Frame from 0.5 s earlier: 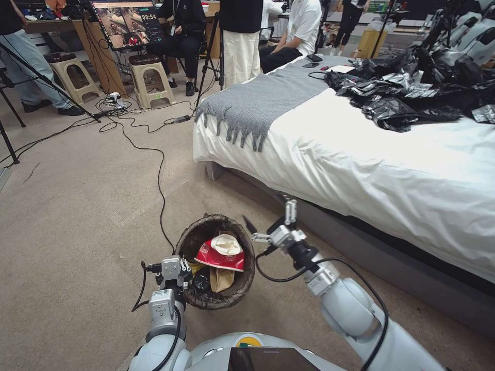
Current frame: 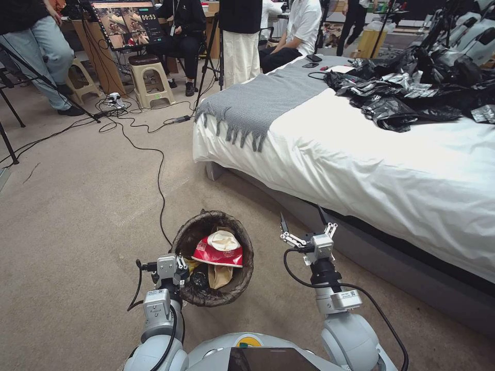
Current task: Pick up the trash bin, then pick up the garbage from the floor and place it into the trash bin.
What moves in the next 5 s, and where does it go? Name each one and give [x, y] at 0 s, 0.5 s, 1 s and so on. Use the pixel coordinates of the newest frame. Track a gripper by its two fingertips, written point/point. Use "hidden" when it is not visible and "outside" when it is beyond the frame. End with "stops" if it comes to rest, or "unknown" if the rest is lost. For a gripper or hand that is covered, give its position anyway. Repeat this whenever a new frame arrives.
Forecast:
black-lined trash bin with garbage: [212, 258] [210, 255] [209, 251] [207, 248] [205, 247] [200, 250] [193, 259] [190, 265] [185, 264] [176, 267] [176, 267]
robot's left gripper: [178, 244]/[178, 244] [178, 242]/[178, 242] [175, 238]/[175, 238] [171, 234]/[171, 234] [167, 232]/[167, 232] [168, 233]/[168, 233] [156, 253]/[156, 253] [158, 266]/[159, 265] [153, 263]/[171, 255] [146, 252]/[173, 240] [141, 237]/[176, 231]

